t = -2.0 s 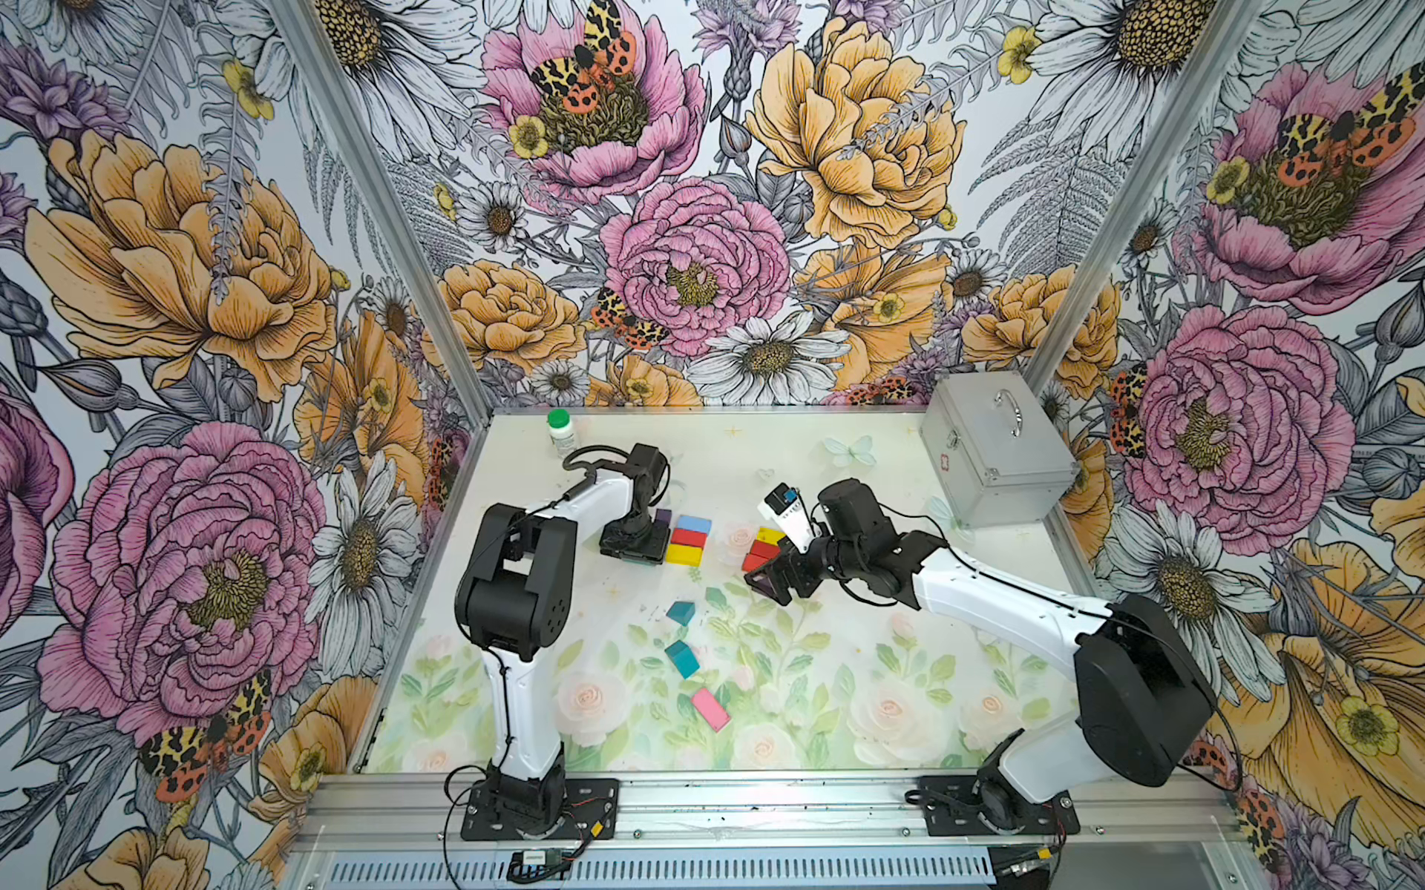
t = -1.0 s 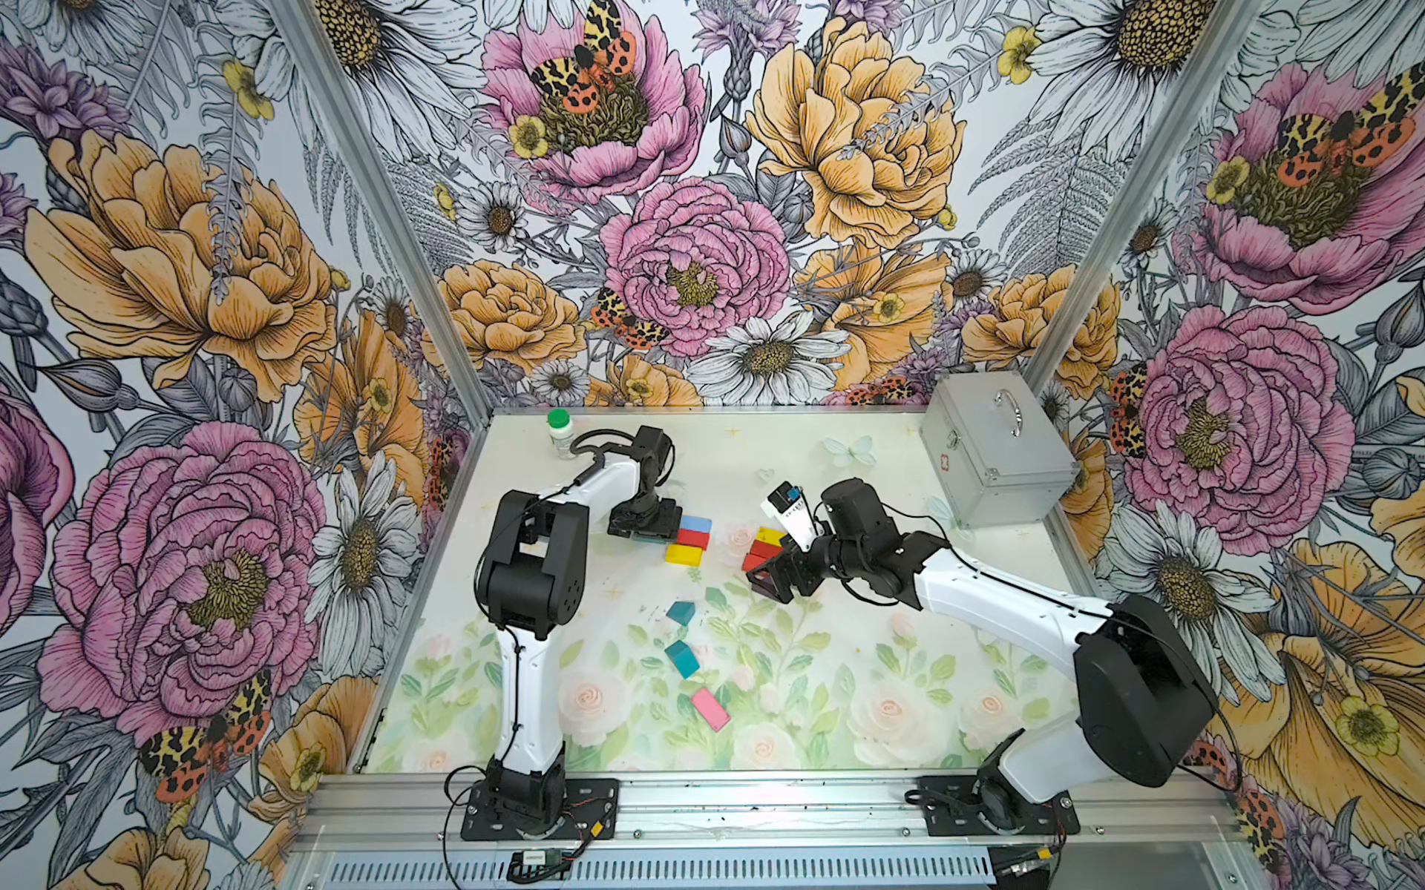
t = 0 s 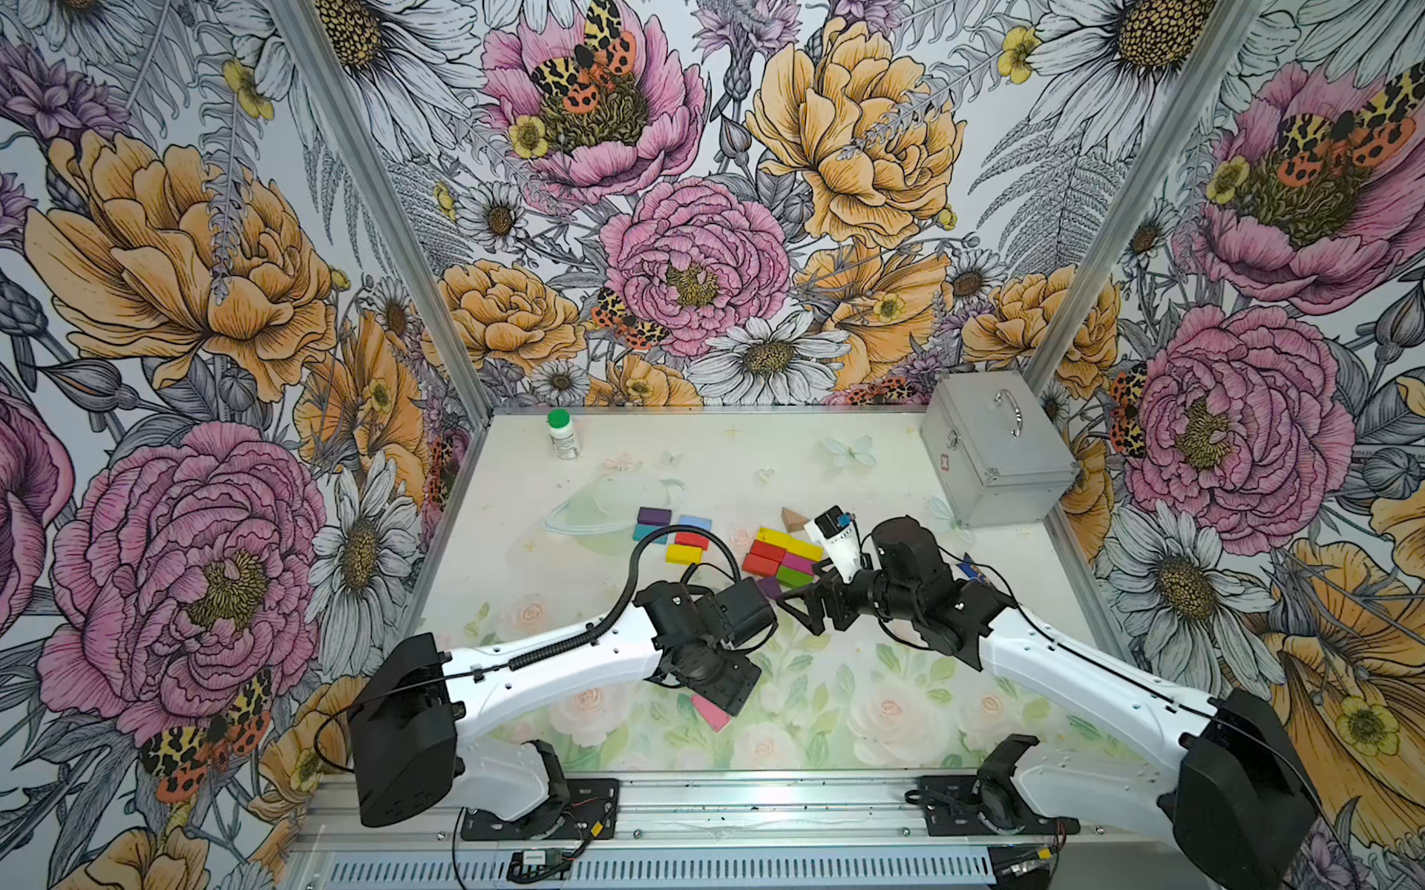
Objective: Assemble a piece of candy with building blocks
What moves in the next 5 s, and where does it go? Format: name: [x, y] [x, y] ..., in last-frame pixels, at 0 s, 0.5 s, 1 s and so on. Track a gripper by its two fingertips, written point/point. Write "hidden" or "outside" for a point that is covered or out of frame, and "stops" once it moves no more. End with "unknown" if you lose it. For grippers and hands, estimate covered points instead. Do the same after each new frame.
pink rectangular block: [710, 708] hidden hidden hidden hidden hidden [644, 552] stops
left gripper: [697, 690]/[730, 708] [695, 701]/[726, 725] [695, 699]/[726, 723] [695, 696]/[724, 719] [684, 594]/[712, 605] [656, 572]/[688, 581] [629, 550]/[664, 557] [623, 544]/[660, 550] [623, 543]/[661, 547] [637, 525]/[655, 496] [635, 456]/[655, 476]
right gripper: [777, 601]/[817, 634] [784, 641]/[824, 674] [777, 636]/[815, 670] [775, 634]/[813, 665] [766, 605]/[806, 639] [759, 596]/[801, 627] [752, 587]/[796, 616] stops

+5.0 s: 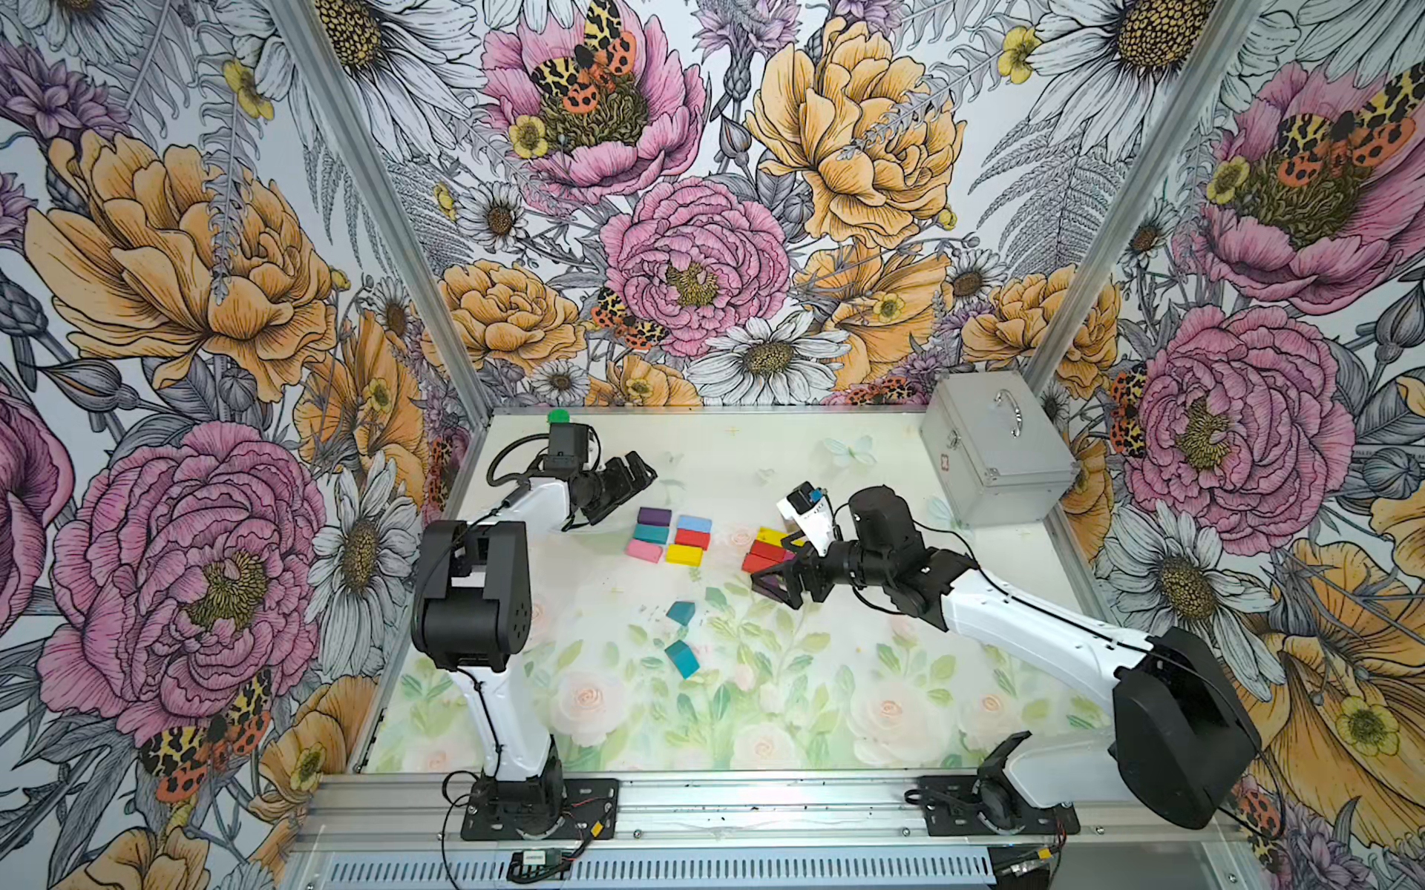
left gripper: [635, 456]/[655, 476] [644, 456]/[666, 476] [644, 469]/[666, 483] [646, 478]/[668, 489] [652, 485]/[675, 492] [657, 485]/[679, 492] [650, 478]/[668, 496] [688, 558]/[692, 590] [679, 561]/[689, 584] [652, 568]/[692, 569] [650, 562]/[693, 565]

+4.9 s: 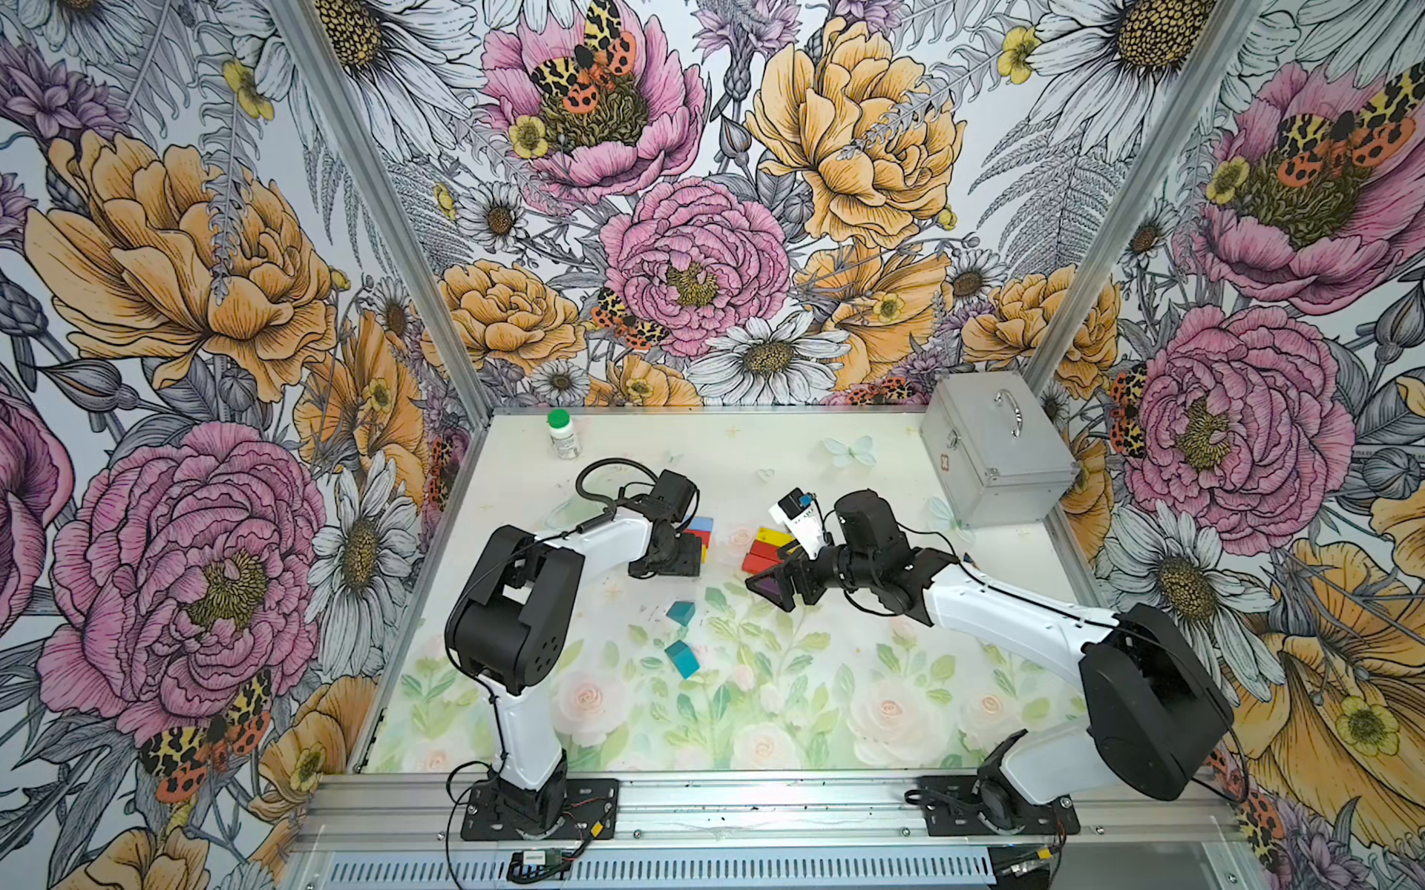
left gripper: [650, 563]/[692, 565] [650, 560]/[694, 562] [649, 533]/[686, 542] [646, 469]/[663, 495] [646, 471]/[663, 490] [646, 479]/[665, 489] [649, 484]/[669, 491] [650, 485]/[670, 492] [651, 482]/[669, 497] [662, 478]/[676, 507] [693, 541]/[699, 572]

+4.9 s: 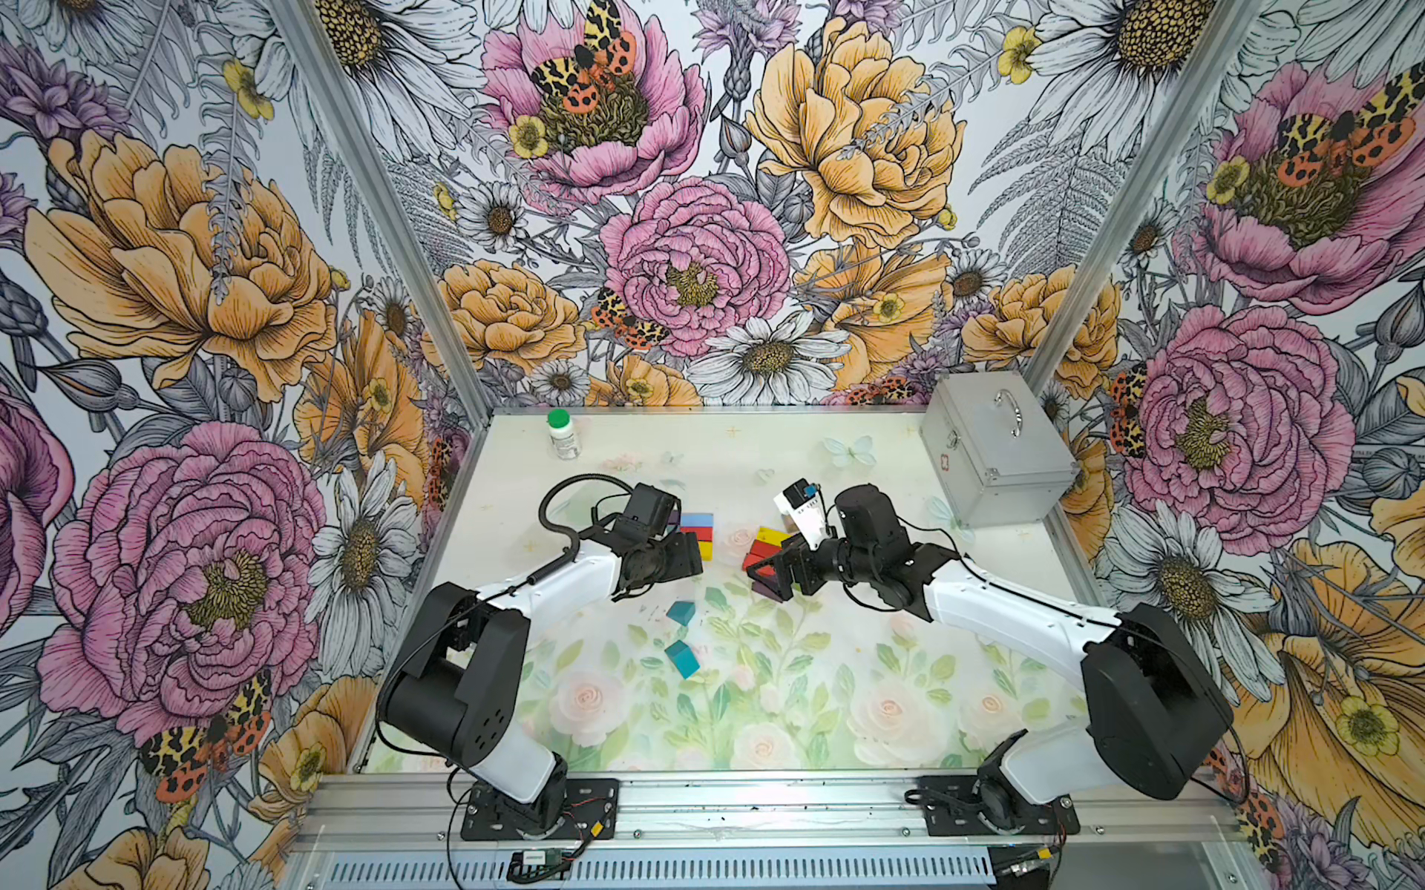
teal wedge block: [681, 612] [681, 612] [681, 612] hidden [681, 610] [684, 607] [686, 605] [686, 605] [688, 605] [677, 579] [679, 580]
left gripper: [692, 538]/[699, 570] [695, 551]/[697, 582] [668, 610]/[704, 612] [668, 616]/[707, 616] [669, 613]/[710, 613] [670, 598]/[709, 602] [670, 591]/[705, 599] [670, 594]/[704, 602] [670, 590]/[704, 599] [670, 550]/[677, 570] [667, 557]/[677, 570]
right gripper: [746, 570]/[786, 599] [748, 570]/[788, 599] [755, 616]/[797, 647] stops

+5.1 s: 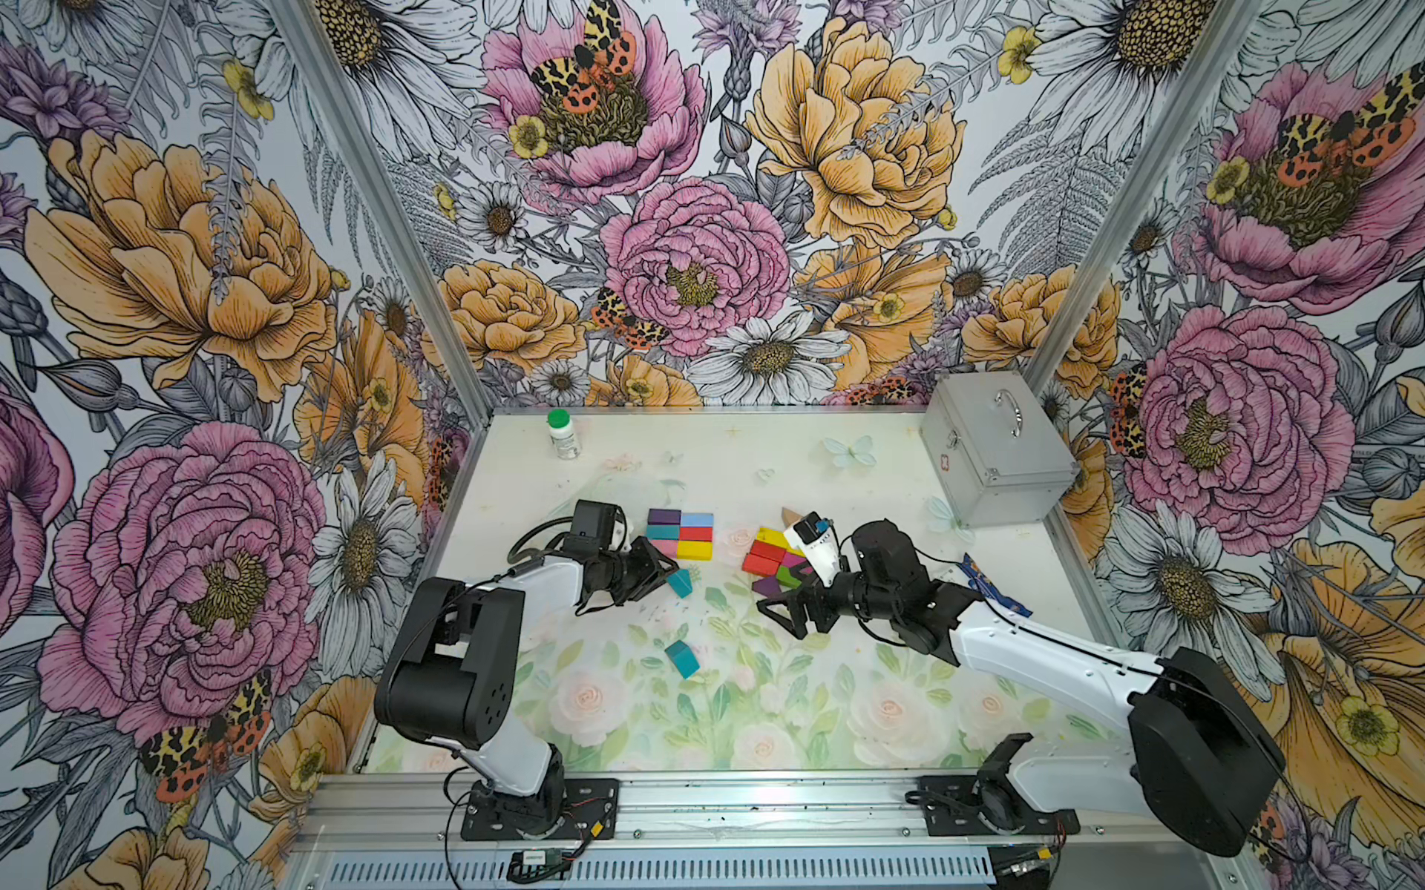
left gripper: [666, 558]/[677, 570] [663, 552]/[672, 561] [661, 552]/[670, 561] [665, 565]/[675, 577] [678, 567]/[692, 581] [697, 559]/[710, 582] [694, 553]/[702, 583] [669, 573]/[699, 577] [660, 578]/[697, 578] stops
right gripper: [757, 605]/[802, 636] [755, 603]/[799, 634] [753, 599]/[797, 632] [753, 599]/[797, 632] [753, 599]/[797, 632] [751, 599]/[796, 632] [739, 597]/[782, 630] [727, 592]/[770, 624] stops

